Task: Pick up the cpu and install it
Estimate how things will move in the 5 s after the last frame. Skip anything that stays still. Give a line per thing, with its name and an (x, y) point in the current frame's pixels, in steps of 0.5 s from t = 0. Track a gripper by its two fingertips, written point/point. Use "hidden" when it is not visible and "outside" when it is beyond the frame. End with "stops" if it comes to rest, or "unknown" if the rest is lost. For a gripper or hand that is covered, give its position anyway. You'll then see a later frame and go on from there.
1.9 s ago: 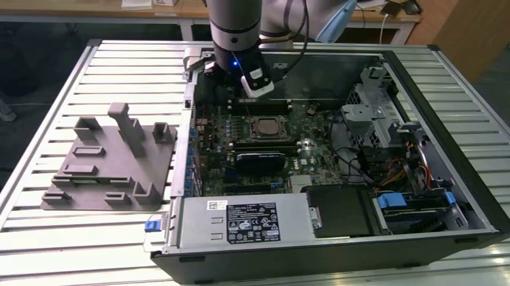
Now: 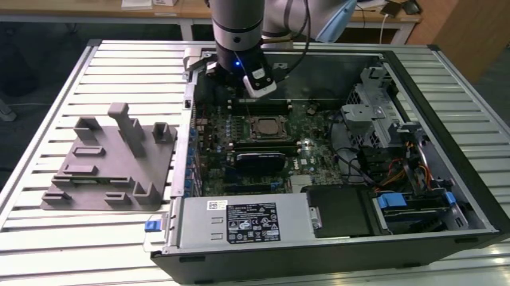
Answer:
metal CPU socket lever: (246, 106) (248, 106) (249, 106) (253, 107) (257, 108) (261, 109) stops
gripper: (240, 97)/(240, 97) (243, 97)/(242, 97) (246, 97)/(245, 97) (249, 98)/(249, 98) (254, 98)/(253, 98) (258, 99)/(258, 99) (260, 99)/(260, 99) (260, 100)/(260, 100) (261, 103)/(261, 103) (263, 105)/(263, 105) (265, 106)/(265, 106)

